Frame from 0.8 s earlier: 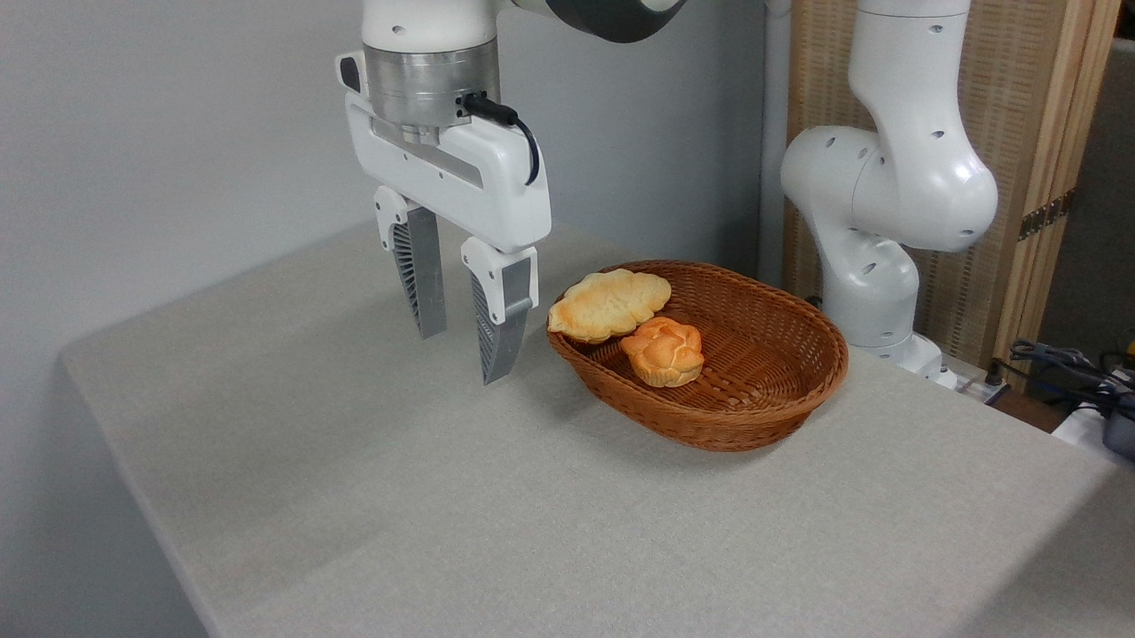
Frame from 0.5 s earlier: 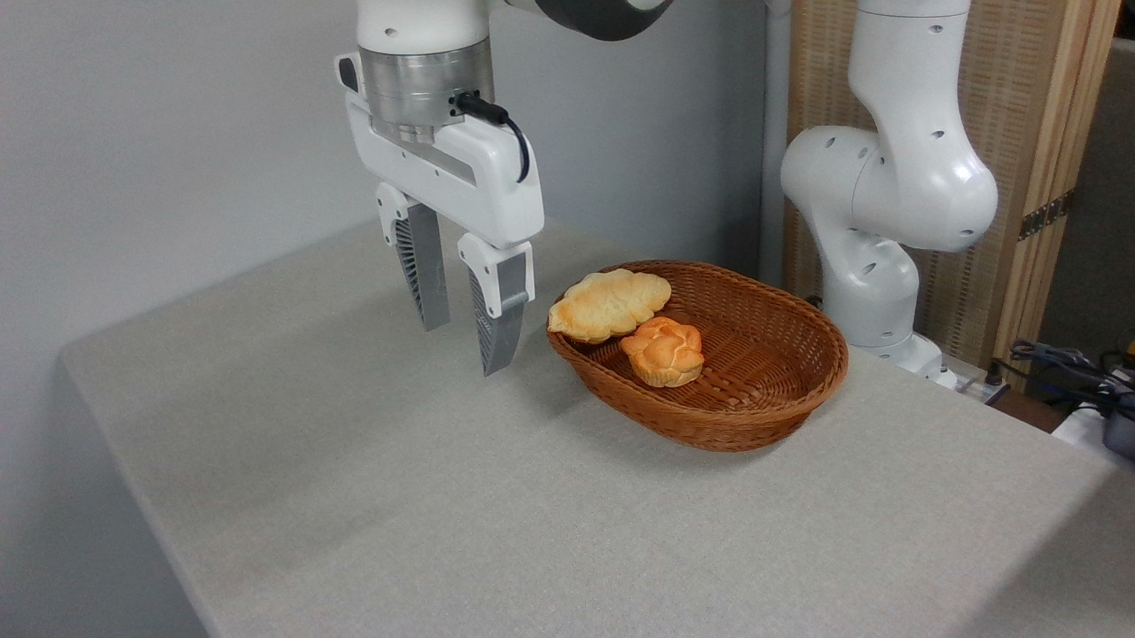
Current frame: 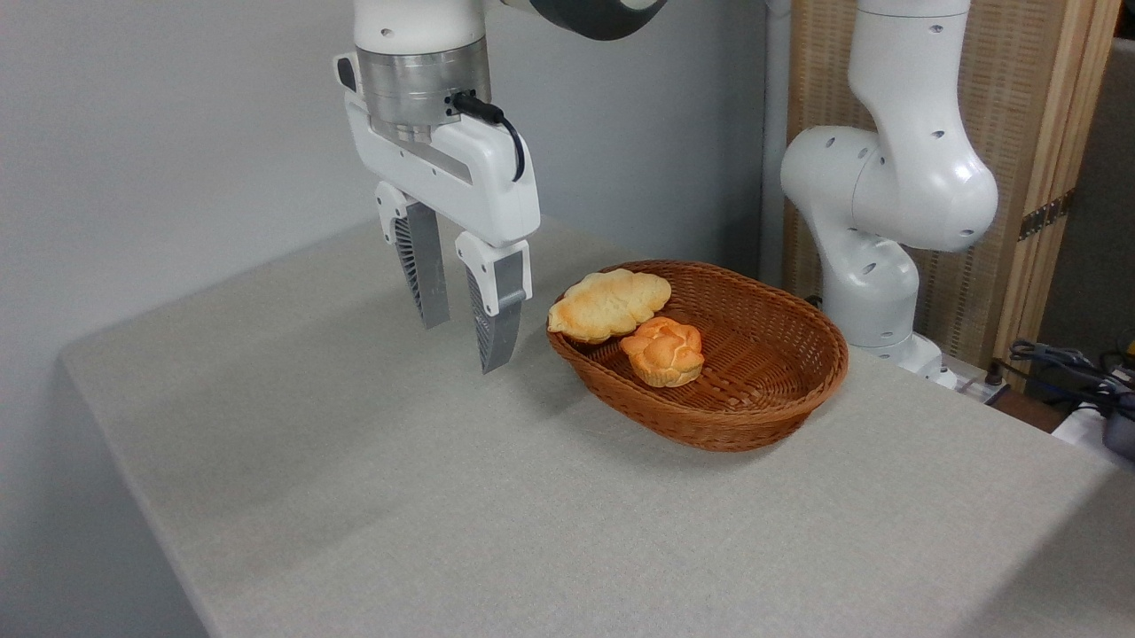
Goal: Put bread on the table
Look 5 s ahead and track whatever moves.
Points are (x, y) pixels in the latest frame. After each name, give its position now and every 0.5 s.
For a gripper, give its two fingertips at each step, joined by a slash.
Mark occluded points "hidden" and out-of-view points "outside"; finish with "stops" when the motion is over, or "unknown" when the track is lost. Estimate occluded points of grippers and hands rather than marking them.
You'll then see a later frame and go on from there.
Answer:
robot gripper: (436, 324)/(495, 369) (436, 324)/(496, 369) (438, 324)/(498, 369) (452, 321)/(513, 364) (505, 306)/(554, 344) (566, 287)/(601, 321) (589, 283)/(606, 312) (612, 293)/(625, 323) (616, 303)/(628, 333) (613, 309)/(618, 324) (611, 309)/(614, 319)

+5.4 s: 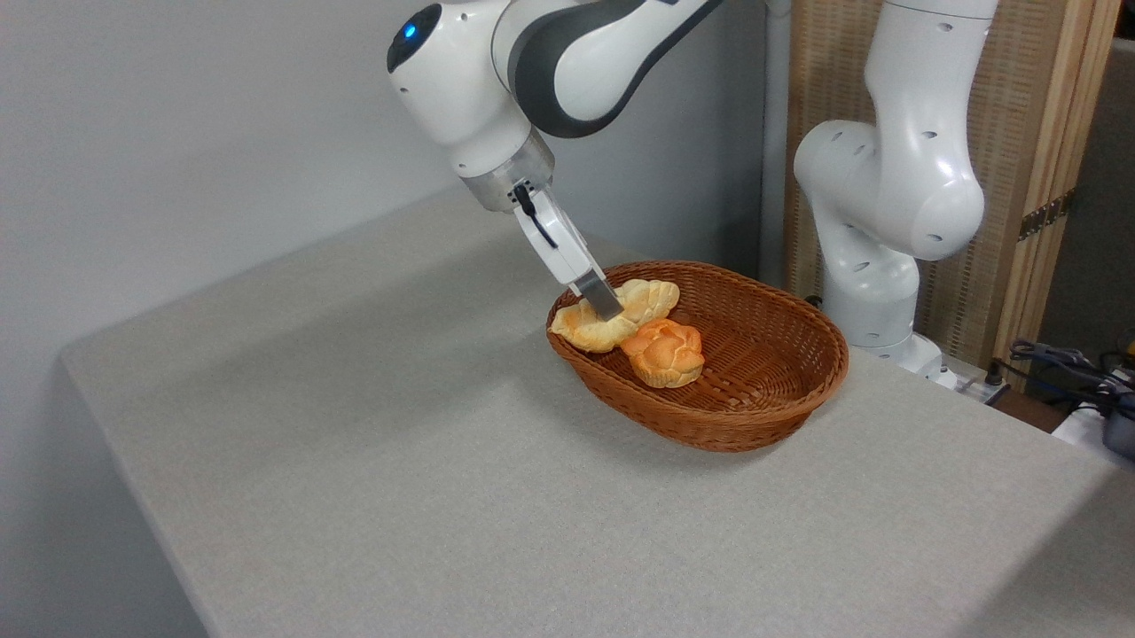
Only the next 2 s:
pale yellow croissant: (614, 314) (575, 308) (527, 303) (466, 401) (417, 427)
robot gripper: (610, 308)/(614, 317) (571, 295)/(574, 303) (523, 282)/(525, 291) (472, 362)/(472, 367) (436, 369)/(436, 374)

